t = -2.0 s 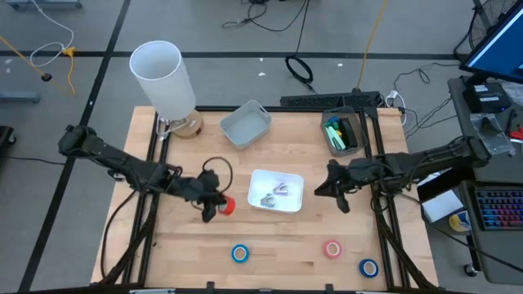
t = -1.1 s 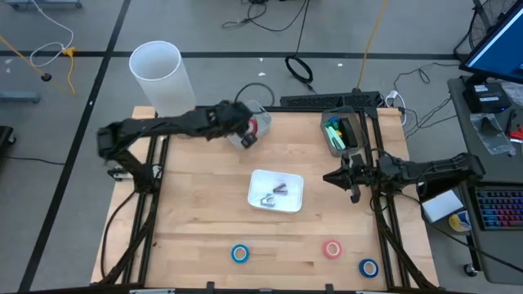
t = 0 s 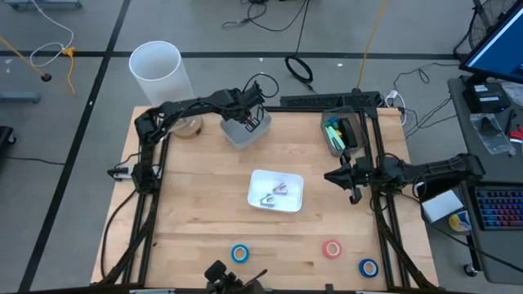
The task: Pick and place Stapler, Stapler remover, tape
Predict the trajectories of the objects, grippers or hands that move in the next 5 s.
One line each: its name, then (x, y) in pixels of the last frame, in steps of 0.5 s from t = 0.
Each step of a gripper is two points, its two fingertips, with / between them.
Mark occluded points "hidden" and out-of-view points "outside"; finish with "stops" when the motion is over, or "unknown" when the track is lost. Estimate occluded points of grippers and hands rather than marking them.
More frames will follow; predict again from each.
robot's left gripper: (240, 111)/(241, 112) (240, 111)/(241, 113) (246, 116)/(250, 119) (240, 123)/(245, 128) (223, 176)/(223, 185) (233, 208)/(232, 218) (229, 220)/(227, 228) (229, 228)/(225, 236) (237, 229)/(237, 238) (240, 239)/(241, 247) (246, 241)/(248, 249)

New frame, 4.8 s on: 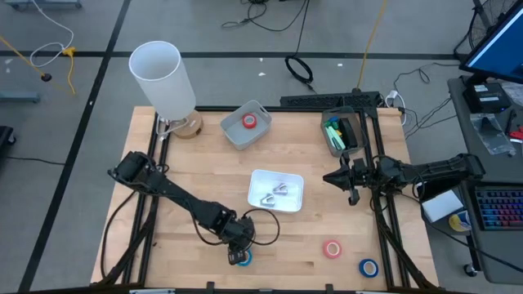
light blue tape roll: (243, 256) (244, 257) (243, 258) (240, 236) (238, 187) (237, 138) hidden hidden hidden (230, 132) hidden
robot's left gripper: (241, 241)/(243, 249) (243, 247)/(245, 255) (242, 249)/(243, 254) (239, 237)/(239, 238) (244, 146)/(245, 148) (236, 119)/(237, 121) (236, 124)/(236, 126) (234, 128)/(234, 131) (231, 120)/(233, 126) (253, 118)/(258, 125) (260, 158)/(263, 166)
robot's right gripper: (322, 182)/(322, 181) (322, 183)/(322, 181) (322, 183)/(322, 181) (322, 182)/(322, 181) (322, 182)/(322, 181) (322, 179)/(322, 178) (322, 179)/(322, 178) (322, 180)/(322, 178) (322, 180)/(322, 179) (324, 176)/(323, 175) (341, 182)/(340, 181)

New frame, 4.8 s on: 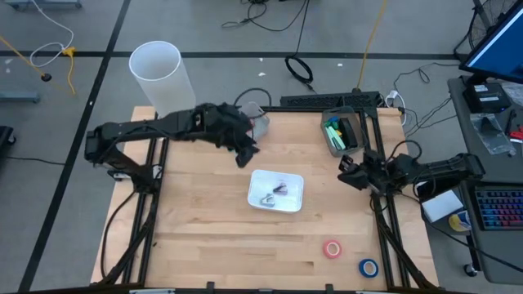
robot's left gripper: (256, 142)/(260, 149) (248, 171)/(252, 177) (231, 183)/(234, 189) (227, 182)/(230, 188) stops
robot's right gripper: (334, 181)/(333, 180) (342, 186)/(341, 185) (330, 196)/(329, 194) (336, 236)/(336, 235) (342, 245)/(343, 245) (344, 248)/(345, 248) (344, 247)/(347, 246) (336, 242)/(343, 239) (340, 245)/(348, 241) (334, 251)/(342, 245) (336, 251)/(343, 247)

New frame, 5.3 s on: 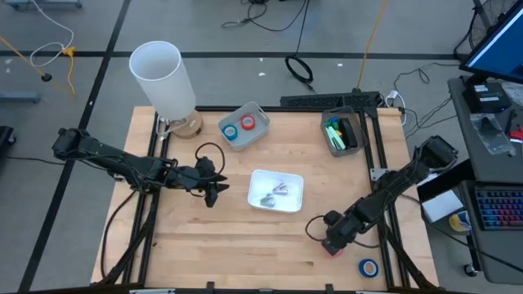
pink tape roll: (333, 249) (301, 218) (277, 185) (258, 173) (251, 174) (251, 174) (243, 172) (245, 144) hidden hidden hidden
robot's left gripper: (228, 178)/(231, 185) (237, 177)/(238, 184) (239, 172)/(239, 179) (249, 176)/(249, 184) (250, 176)/(250, 183) (261, 176)/(262, 182) (253, 182)/(253, 183) (253, 144)/(254, 146) (257, 126)/(259, 127) (252, 133)/(253, 134) (247, 128)/(249, 129)
robot's right gripper: (337, 248)/(338, 247) (302, 219)/(302, 218) (275, 169)/(275, 169) (254, 169)/(254, 168) (250, 171)/(250, 170) (249, 170)/(250, 169) (258, 187)/(257, 183) (273, 199)/(272, 194) (291, 184)/(289, 177) (301, 172)/(300, 166) (302, 172)/(301, 167)

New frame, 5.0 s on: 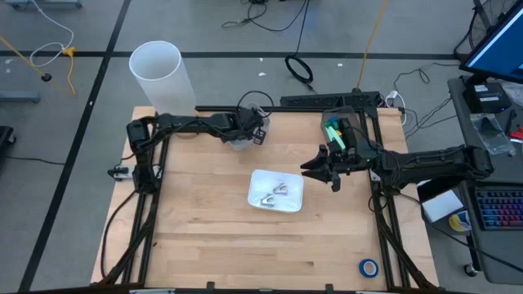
robot's left gripper: (247, 128)/(249, 129) (247, 131)/(251, 134) (245, 122)/(254, 126) (254, 144)/(258, 152) (243, 161)/(246, 171) (223, 165)/(224, 174) (216, 160)/(217, 169) stops
robot's right gripper: (302, 172)/(301, 167) (303, 173)/(301, 167) (303, 170)/(301, 166) (307, 171)/(303, 167) (310, 188)/(305, 182) (338, 221)/(338, 215) (368, 255)/(372, 250) (375, 268)/(380, 262) (371, 265)/(376, 260) (370, 263)/(375, 257) (370, 260)/(374, 254)

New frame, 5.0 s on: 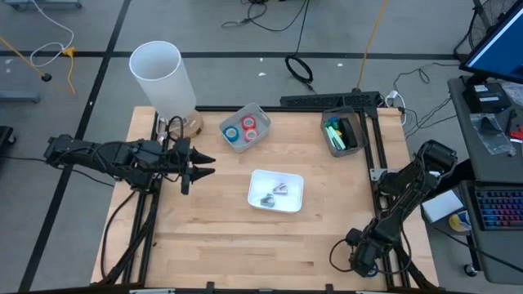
dark blue tape roll: (369, 268) hidden (317, 221) (300, 196) (279, 176) (269, 174) (264, 176) (260, 177) (255, 166) (249, 147) hidden
robot's left gripper: (217, 160)/(217, 169) (217, 160)/(217, 169) (218, 157)/(218, 166) (231, 158)/(231, 165) (253, 173)/(251, 180) (260, 178)/(260, 183) (261, 176)/(261, 181) (261, 180)/(261, 182) (260, 179)/(260, 180) (252, 152)/(253, 154) (259, 129)/(260, 130)
robot's right gripper: (370, 260)/(374, 254) (365, 257)/(369, 252) (346, 244)/(347, 243) (296, 192)/(297, 191) (275, 173)/(275, 172) (266, 172)/(266, 172) (258, 175)/(259, 175) (257, 172)/(257, 172) (263, 196)/(263, 194) (274, 203)/(271, 199) (307, 196)/(302, 190)

